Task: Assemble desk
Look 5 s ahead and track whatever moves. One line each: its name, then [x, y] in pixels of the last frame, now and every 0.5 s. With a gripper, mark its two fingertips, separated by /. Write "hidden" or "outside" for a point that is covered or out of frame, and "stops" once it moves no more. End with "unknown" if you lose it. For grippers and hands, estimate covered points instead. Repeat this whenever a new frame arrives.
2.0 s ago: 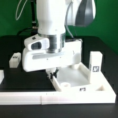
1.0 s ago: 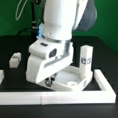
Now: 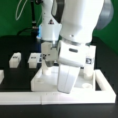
white desk top with two attached legs: [64, 78] [64, 78] [64, 78] [64, 78] [65, 78] [65, 78] [67, 79] [69, 81] stops
gripper: [63, 87]/[63, 86] [73, 87]/[73, 86] [63, 89]/[66, 80] [60, 90]/[65, 80] [62, 87]/[63, 83] [61, 86]/[62, 85] [69, 87]/[69, 86] [72, 89]/[72, 88] [72, 91]/[72, 90] [71, 94]/[72, 87] [70, 97]/[72, 85]

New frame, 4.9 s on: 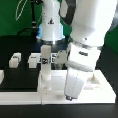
gripper: [70, 97]/[72, 85] [69, 96]/[71, 84] [39, 69]/[47, 59] [32, 65]/[47, 58] [3, 54]/[23, 51] [4, 53]/[24, 54] [16, 53]/[30, 57] [14, 54]/[27, 58] [13, 54]/[24, 56] [18, 53]/[28, 54] [17, 54]/[27, 56]

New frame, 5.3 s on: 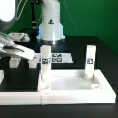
white desk leg: [33, 60] [33, 60] [33, 60] [35, 60] [36, 60] [38, 59] [37, 53] [41, 46] [58, 43] [68, 40] [66, 42]
gripper: [21, 57]/[31, 58] [27, 60]/[38, 62] [28, 60]/[38, 62] [30, 60]/[40, 62] [32, 60]/[37, 61] [32, 60]/[37, 61] [30, 53]/[35, 54] [32, 43]/[37, 43] [53, 34]/[58, 34] [61, 33]/[67, 33] [62, 26]/[71, 26]

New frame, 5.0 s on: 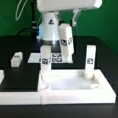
white desk leg: [66, 42] [85, 46] [94, 49] [96, 57] [97, 61] [97, 64] [98, 68] [98, 69] [98, 70] [96, 70] [95, 71]
gripper: [62, 26]/[71, 26] [77, 29]/[86, 28] [91, 32]/[101, 31] [95, 39]/[105, 38] [94, 45]/[104, 44] [94, 49]/[104, 48] [95, 51]/[104, 51] [96, 53]/[106, 53] [95, 53]/[105, 53] [89, 54]/[111, 52] [89, 54]/[111, 52]

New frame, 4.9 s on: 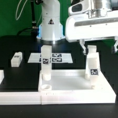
gripper: [89, 54]/[112, 52] [82, 50]/[106, 49] [79, 49]/[102, 49] [89, 57]/[112, 57] [92, 61]/[115, 62] [100, 61]/[106, 61] [103, 58]/[103, 58] [89, 49]/[101, 49] [83, 59]/[107, 60] [84, 61]/[106, 63] [89, 61]/[98, 63]

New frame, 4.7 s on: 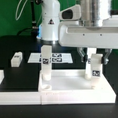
white desk leg: [97, 72] [97, 70] [101, 70] [102, 70] [102, 70] [102, 70] [101, 69] [100, 69] [102, 70] stops
gripper: [86, 61]/[103, 63] [90, 60]/[97, 62] [100, 56]/[102, 59] [102, 57]/[103, 59] [100, 56]/[114, 61] [91, 60]/[114, 62] [94, 62]/[109, 63] [93, 61]/[102, 64] [98, 62]/[100, 65] [97, 60]/[105, 65] [95, 61]/[115, 66]

